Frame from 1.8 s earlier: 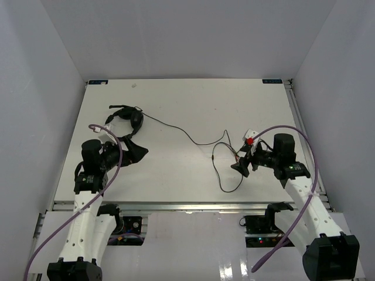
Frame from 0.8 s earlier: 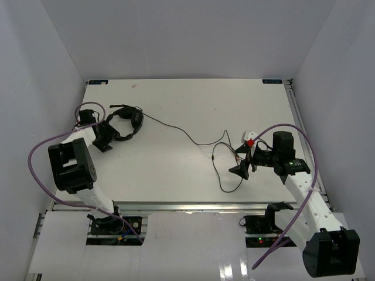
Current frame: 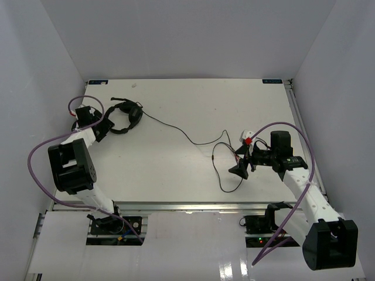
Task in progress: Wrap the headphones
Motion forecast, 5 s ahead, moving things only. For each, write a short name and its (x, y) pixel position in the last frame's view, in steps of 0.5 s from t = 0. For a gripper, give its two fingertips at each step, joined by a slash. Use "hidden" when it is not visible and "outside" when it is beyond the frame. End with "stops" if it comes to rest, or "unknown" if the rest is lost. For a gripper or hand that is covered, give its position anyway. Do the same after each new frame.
black headphones: (125, 115) (125, 115) (125, 115) (125, 115) (125, 115) (125, 118) (154, 125) (184, 132) (191, 129) (187, 123) (184, 126)
thin black headphone cable: (214, 149) (214, 149) (214, 149) (214, 149) (214, 149) (214, 149) (222, 153) (229, 158) stops
robot's left gripper: (105, 134)/(113, 125) (105, 128)/(112, 121) (106, 125)/(110, 122) (105, 127)/(111, 122) (107, 129)/(110, 126) (108, 132)/(109, 131) (134, 126)/(135, 125) (169, 136)/(170, 136) (174, 131)/(175, 131) (168, 124)/(169, 124) (163, 128)/(164, 128)
robot's right gripper: (228, 170)/(234, 153) (228, 170)/(234, 153) (229, 169)/(235, 153) (229, 169)/(235, 153) (229, 169)/(236, 152) (230, 168)/(237, 151) (233, 167)/(237, 146) (226, 146)/(233, 126) (210, 150)/(209, 131) (198, 153)/(199, 132) (206, 145)/(208, 125)

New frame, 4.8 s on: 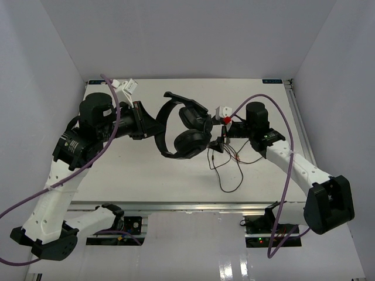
black headphones: (185, 126) (183, 127) (183, 123) (174, 110) (168, 94) (174, 86) (180, 111) (187, 132) (193, 145) (196, 148) (197, 149)
thin black headphone cable: (230, 160) (230, 160) (229, 159) (228, 155) (225, 150) (223, 149) (226, 151) stops
robot's left gripper: (164, 127)/(165, 127) (162, 128)/(163, 128) (163, 126)/(164, 126) (155, 115)/(156, 115) (145, 101)/(146, 101) (153, 98)/(154, 97) (158, 119)/(159, 118) (166, 138)/(167, 138) (175, 143)/(176, 143) (178, 144)/(179, 144) (179, 144)/(180, 145)
robot's right gripper: (202, 145)/(204, 125) (212, 155)/(210, 133) (203, 168)/(200, 147) (197, 163)/(197, 157) (197, 142)/(197, 142) (211, 145)/(211, 145) (205, 119)/(205, 118) (196, 103)/(195, 102) (194, 96)/(194, 96) (193, 96)/(193, 95) (189, 100)/(189, 100)

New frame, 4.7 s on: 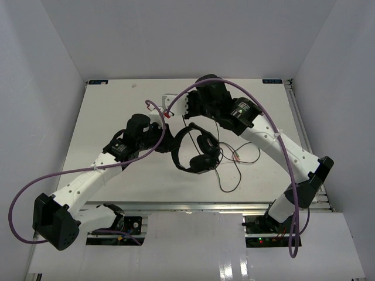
black headphones: (197, 149) (196, 149) (195, 147) (197, 136) (201, 125) (201, 118) (195, 102) (186, 84) (176, 70) (168, 70) (161, 76)
thin black headphone cable: (227, 153) (228, 152) (229, 151) (231, 151) (232, 152) (233, 153) (229, 149) (223, 142) (215, 135) (208, 133) (205, 135)
robot's left gripper: (179, 144)/(180, 145) (178, 144)/(179, 144) (177, 142)/(178, 142) (178, 129)/(179, 129) (184, 121)/(185, 121) (187, 116)/(187, 116) (185, 106)/(186, 106) (173, 93)/(174, 92) (160, 83)/(161, 82) (149, 86)/(150, 85) (143, 94)/(144, 93)
robot's right gripper: (190, 97)/(190, 97) (193, 101)/(193, 100) (201, 101)/(201, 101) (207, 109)/(207, 108) (207, 115)/(209, 104) (202, 135)/(202, 122) (199, 141)/(199, 130) (199, 151)/(199, 146) (201, 155)/(201, 155) (207, 145)/(207, 145) (207, 139)/(207, 139)

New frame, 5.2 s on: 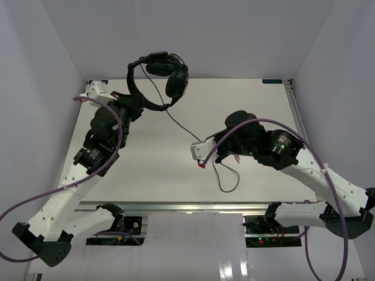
black headphones: (159, 78) (156, 81) (153, 86) (157, 92) (168, 96) (180, 110) (189, 134) (192, 148) (193, 152) (191, 159) (190, 161)
thin black headphone cable: (204, 135) (202, 136) (202, 136) (203, 137) (206, 141) (209, 144) (214, 150) (216, 155) (214, 160) stops
robot's left gripper: (139, 94)/(140, 93) (135, 96)/(136, 95) (133, 101)/(134, 100) (136, 105)/(137, 104) (144, 106)/(146, 106) (157, 116)/(159, 116) (166, 134)/(168, 134) (172, 143)/(173, 143) (174, 144)/(175, 145) (172, 151)/(173, 152) (171, 154)/(172, 155)
robot's right gripper: (209, 138)/(209, 138) (211, 137)/(211, 137) (213, 133)/(213, 133) (214, 130)/(214, 130) (210, 134)/(210, 133) (205, 120)/(205, 119) (208, 107)/(208, 106) (203, 97)/(203, 96) (199, 95)/(199, 93) (231, 119)/(234, 97) (220, 160)/(216, 139)

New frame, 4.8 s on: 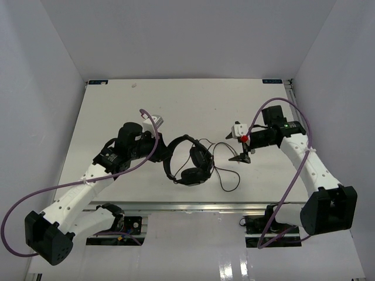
black headphones: (189, 161) (190, 162) (189, 163) (189, 163) (189, 162) (189, 161) (190, 163) (190, 164) (189, 163) (188, 162) (191, 150)
thin black headphone cable: (214, 162) (214, 162) (214, 163) (214, 163) (215, 162) (215, 158) (212, 155) (212, 150) (214, 147) (214, 151) (214, 154)
robot's left gripper: (171, 153)/(172, 153) (172, 154)/(173, 154) (172, 154)/(173, 155) (171, 154)/(172, 155) (171, 152)/(172, 153) (171, 152)/(172, 152) (174, 154)/(175, 154) (174, 153)/(175, 153) (172, 153)/(173, 153) (171, 151)/(172, 151) (172, 140)/(173, 140)
robot's right gripper: (228, 159)/(225, 138) (209, 155)/(206, 134) (205, 141)/(205, 141) (212, 156)/(209, 137) (199, 157)/(197, 148) (204, 138)/(204, 137) (196, 117)/(196, 117) (198, 102)/(198, 102) (216, 96)/(216, 96) (219, 110)/(219, 110) (213, 128)/(213, 128)

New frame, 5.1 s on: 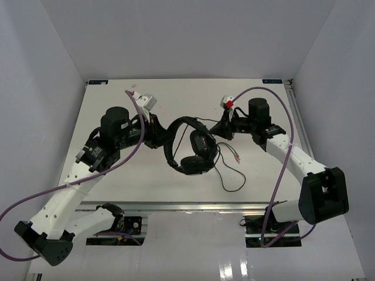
black headphones: (192, 146) (198, 115) (186, 80) (166, 63) (154, 61) (158, 83) (169, 118) (177, 140) (182, 153) (184, 159) (186, 160)
thin black headphone cable: (214, 155) (213, 150) (204, 134) (192, 126) (188, 126) (190, 128) (197, 135) (201, 142) (204, 147) (205, 149) (206, 152)
robot's left gripper: (174, 135)/(175, 136) (177, 113)/(178, 113) (166, 88)/(167, 87) (140, 76)/(141, 75) (125, 75)/(127, 74) (129, 89)/(131, 88) (143, 122)/(145, 121) (156, 145)/(157, 145) (163, 154)/(164, 154) (163, 154)/(164, 154) (166, 150)/(167, 150)
robot's right gripper: (209, 131)/(209, 131) (191, 133)/(191, 133) (177, 144)/(177, 143) (177, 173)/(176, 173) (186, 175)/(186, 175) (195, 157)/(195, 157) (188, 124)/(188, 124) (185, 105)/(185, 105) (184, 105)/(184, 105) (190, 107)/(190, 107) (199, 120)/(199, 119)

